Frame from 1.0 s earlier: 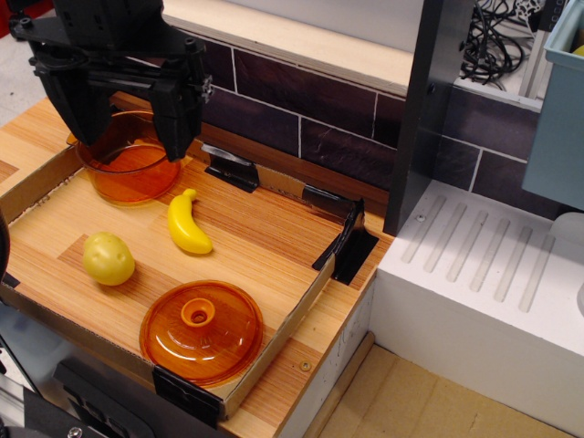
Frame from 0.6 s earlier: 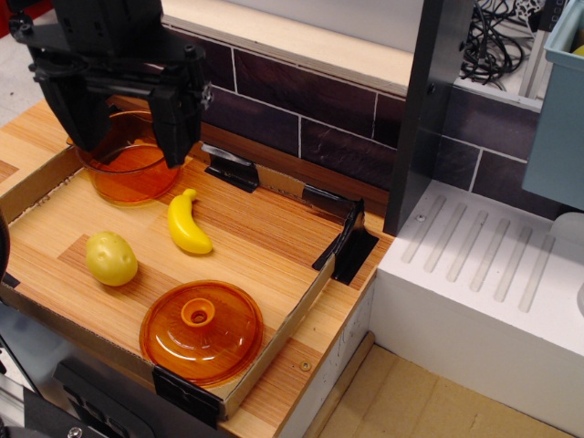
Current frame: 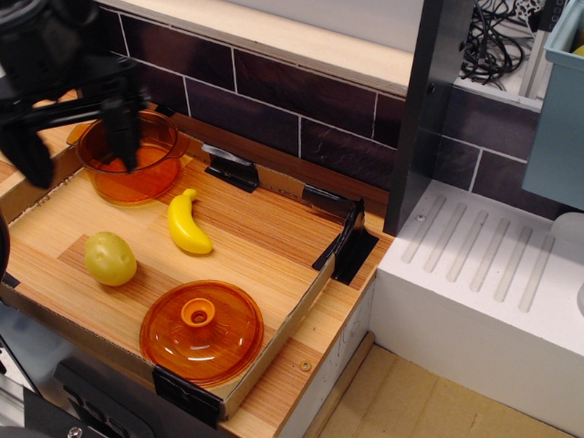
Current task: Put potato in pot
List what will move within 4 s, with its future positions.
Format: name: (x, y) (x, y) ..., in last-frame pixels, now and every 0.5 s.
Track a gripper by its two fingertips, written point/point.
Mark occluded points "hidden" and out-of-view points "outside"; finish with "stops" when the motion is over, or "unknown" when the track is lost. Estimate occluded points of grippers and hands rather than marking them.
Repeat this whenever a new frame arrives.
yellow toy potato: (110, 258) (110, 258) (109, 258) (103, 261) (100, 264) (89, 185) (79, 101) (83, 88) (147, 160)
black robot gripper: (43, 187)/(130, 171) (34, 225)/(117, 211) (42, 264)/(120, 251) (68, 274)/(132, 264) (72, 278)/(131, 270) (61, 202)/(118, 189) (52, 120)/(109, 105) (51, 101)/(107, 85) (71, 134)/(136, 110)

